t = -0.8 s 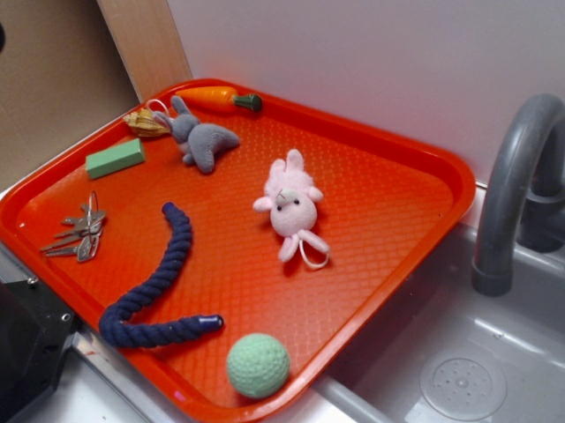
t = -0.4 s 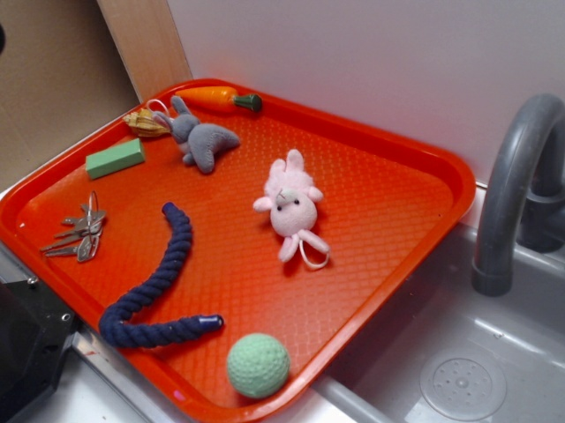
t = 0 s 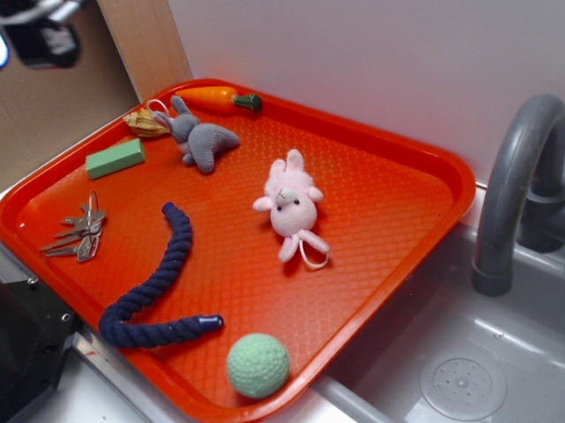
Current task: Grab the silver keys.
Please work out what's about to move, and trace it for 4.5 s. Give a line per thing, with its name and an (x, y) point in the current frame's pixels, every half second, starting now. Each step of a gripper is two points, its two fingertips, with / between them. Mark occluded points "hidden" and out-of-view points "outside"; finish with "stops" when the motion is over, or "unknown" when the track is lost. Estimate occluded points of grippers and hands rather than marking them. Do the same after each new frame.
silver keys: (80, 233) (80, 233) (80, 233) (80, 233) (80, 233) (80, 233) (80, 233) (80, 233) (107, 224) (124, 219)
robot's right gripper: outside/(54, 64) (61, 101)/(121, 105) (63, 133)/(119, 136) (31, 157)/(87, 161) (22, 194)/(85, 184) (43, 209)/(102, 197) (68, 217)/(129, 208) (85, 226)/(144, 220) (147, 211)/(173, 210) (164, 204)/(181, 203)

